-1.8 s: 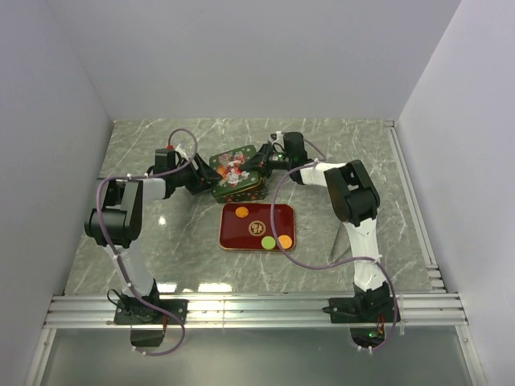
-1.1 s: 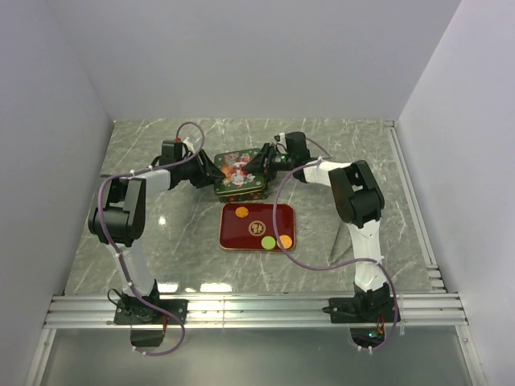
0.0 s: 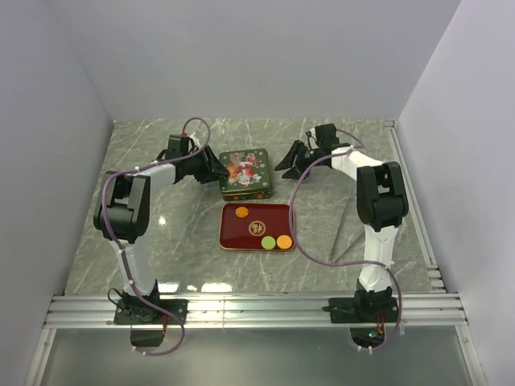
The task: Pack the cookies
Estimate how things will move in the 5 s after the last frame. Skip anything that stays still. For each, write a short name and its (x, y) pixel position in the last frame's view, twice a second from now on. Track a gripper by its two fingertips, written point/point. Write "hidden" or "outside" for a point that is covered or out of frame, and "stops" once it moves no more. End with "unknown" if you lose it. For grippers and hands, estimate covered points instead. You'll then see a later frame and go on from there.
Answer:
robot's left gripper: (221, 178)/(229, 172) (220, 178)/(229, 172) (219, 178)/(230, 172) (219, 178)/(236, 171) (218, 180)/(238, 174) stops
robot's right gripper: (275, 170)/(281, 177) (274, 187)/(276, 189) (268, 194)/(271, 195) (268, 192)/(270, 194) (267, 190)/(270, 192) (268, 190)/(270, 191) (283, 183)/(286, 185) (266, 155)/(269, 157) (255, 168)/(256, 169) (255, 183)/(256, 184) (256, 181)/(257, 182)

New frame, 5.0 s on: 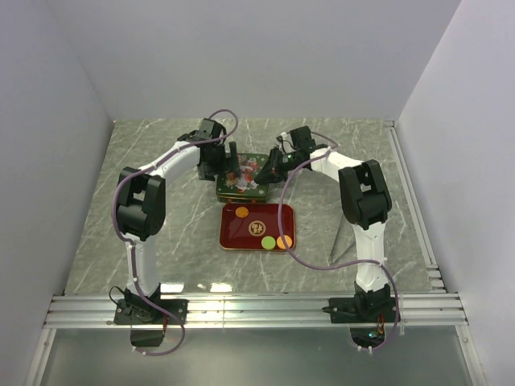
robot's left gripper: (215, 180)/(238, 175) (207, 168)/(231, 162) (201, 157)/(225, 150) (187, 166)/(213, 159) (154, 183)/(182, 173) (139, 207)/(166, 197) (140, 207)/(167, 196) (141, 190)/(168, 182) (141, 186)/(168, 179) stops
robot's right gripper: (256, 181)/(257, 182) (256, 174)/(257, 175) (255, 157)/(256, 158) (262, 134)/(263, 135) (280, 165)/(284, 165) (297, 197)/(307, 194) (310, 202)/(331, 196) (315, 202)/(339, 203) (327, 193)/(353, 192) (336, 186)/(361, 187) (338, 182)/(363, 184)

